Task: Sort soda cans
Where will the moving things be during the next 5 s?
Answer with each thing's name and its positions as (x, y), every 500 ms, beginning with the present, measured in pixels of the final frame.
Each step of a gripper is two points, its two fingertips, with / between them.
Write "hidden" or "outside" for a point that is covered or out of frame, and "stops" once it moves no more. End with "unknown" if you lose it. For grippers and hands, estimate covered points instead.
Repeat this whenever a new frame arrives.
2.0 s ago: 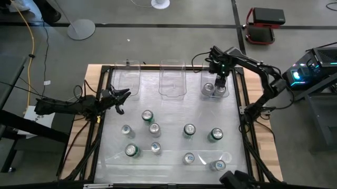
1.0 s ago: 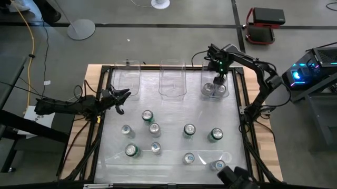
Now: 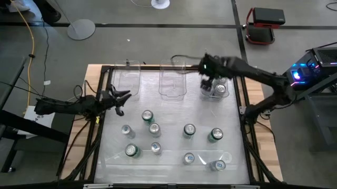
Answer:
blue and silver soda can: (155, 130) (155, 130) (155, 130) (155, 130) (155, 130) (155, 130) (149, 133) (143, 136) stops
robot's left gripper: (131, 93)/(132, 95) (133, 101)/(133, 103) (138, 112)/(138, 112) (145, 123)/(145, 123) (147, 121)/(147, 121) (148, 121)/(148, 121) (148, 121)/(148, 121) (148, 120)/(148, 120) (136, 122)/(136, 122) (141, 133)/(141, 133) (149, 130)/(149, 130)
robot's right gripper: (201, 81)/(206, 71) (167, 121)/(167, 107) (158, 130)/(157, 117) (154, 131)/(152, 119) (155, 135)/(152, 123) (156, 135)/(152, 123) (155, 132)/(153, 124) (162, 125)/(162, 121) (159, 124)/(158, 119) (161, 123)/(161, 118) (168, 123)/(167, 118)

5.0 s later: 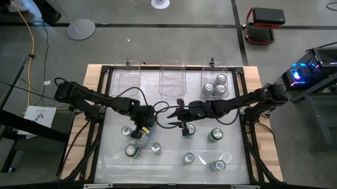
blue and silver soda can: (143, 136) (143, 136) (143, 136) (148, 138) (150, 138) (148, 137) stops
green soda can: (150, 120) (151, 120) (151, 120) (151, 120) (151, 120) (151, 120) (151, 120) (152, 121) (165, 110) (165, 107) (165, 107)
robot's left gripper: (149, 130)/(149, 130) (141, 127)/(141, 127) (145, 130)/(145, 130) (150, 125)/(150, 125) (142, 123)/(141, 126) (146, 113)/(143, 122) (152, 111)/(150, 123) (155, 112)/(152, 123) (166, 102)/(165, 112) stops
robot's right gripper: (168, 123)/(167, 118) (169, 122)/(168, 117) (169, 122)/(168, 117) (169, 121)/(168, 116) (169, 121)/(168, 116) (169, 120)/(168, 116) (169, 120)/(169, 115) (171, 123)/(171, 118) (183, 121)/(183, 115) stops

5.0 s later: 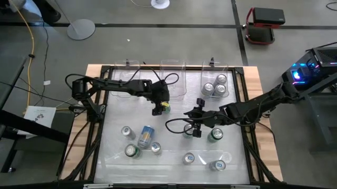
blue and silver soda can: (146, 136) (147, 136) (146, 136) (146, 136) (146, 137) (146, 137) (146, 137) (150, 134) (155, 130) (161, 126) (161, 127)
robot's left gripper: (165, 100)/(165, 110) (164, 94)/(163, 106) (144, 98)/(145, 110) (131, 107)/(133, 118) (126, 101)/(130, 112) (122, 99)/(128, 110) (122, 98)/(128, 109) (122, 94)/(128, 105) (121, 92)/(127, 102) stops
robot's right gripper: (183, 119)/(184, 114) (183, 119)/(184, 114) (178, 120)/(179, 115) (154, 121)/(154, 115) (146, 129)/(143, 125) (152, 136)/(143, 129) (152, 138)/(143, 131) (155, 131)/(149, 125) (158, 128)/(154, 121) (164, 125)/(161, 117) (166, 127)/(164, 119)

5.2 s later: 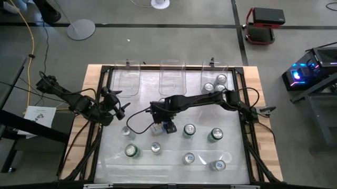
blue and silver soda can: (161, 128) (160, 127) (160, 127) (160, 126) (159, 125) (154, 119) (177, 109) (196, 101) (198, 100) stops
robot's left gripper: (122, 91)/(130, 102) (122, 92)/(130, 102) (122, 92)/(130, 102) (122, 91)/(130, 102) (123, 92)/(130, 102) (129, 93)/(135, 105) (129, 90)/(135, 102) (144, 94)/(146, 109) (177, 89)/(177, 104) (196, 90)/(195, 103) (200, 93)/(200, 106)
robot's right gripper: (165, 128)/(162, 120) (165, 131)/(163, 122) (162, 135)/(156, 125) (164, 132)/(159, 123) (162, 129)/(158, 121) (160, 122)/(157, 113) (181, 118)/(180, 108) (192, 105)/(197, 97) stops

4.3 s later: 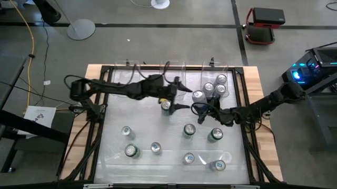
blue and silver soda can: (199, 99) (199, 99) (198, 100) (198, 100) (198, 103) (197, 106) (203, 109) (205, 112) (204, 114) stops
robot's left gripper: (193, 92)/(191, 106) (198, 91)/(198, 103) (201, 94)/(200, 106) (202, 96)/(201, 106) (200, 97)/(200, 108) (200, 99)/(199, 110) (210, 105)/(209, 115) (208, 106)/(207, 117) (204, 100)/(203, 112) (181, 103)/(180, 115) (158, 86)/(162, 100)
robot's right gripper: (192, 104)/(198, 97) (192, 104)/(198, 97) (191, 105)/(197, 97) (191, 105)/(197, 97) (194, 109)/(201, 99) (206, 111)/(213, 102) (211, 107)/(218, 98) (209, 110)/(216, 101) (208, 116)/(213, 105) (200, 122)/(201, 110) (202, 120)/(201, 108)

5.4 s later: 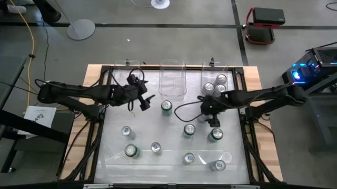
blue and silver soda can: (204, 114) (205, 99) (207, 84) (208, 77) (209, 77) (210, 79) (210, 78) (210, 77) (211, 77) (210, 78) (209, 79)
robot's left gripper: (148, 81)/(154, 94) (135, 75)/(143, 87) (129, 75)/(139, 86) (130, 77)/(139, 87) (130, 77)/(139, 88) (131, 80)/(140, 90) stops
robot's right gripper: (205, 121)/(204, 110) (202, 120)/(203, 112) (197, 86)/(204, 79) (207, 74)/(215, 69) (204, 77)/(211, 73) (204, 79)/(211, 74) (205, 81)/(211, 75) (205, 83)/(212, 78) (205, 82)/(212, 78) (204, 80)/(213, 77) (205, 77)/(214, 73)

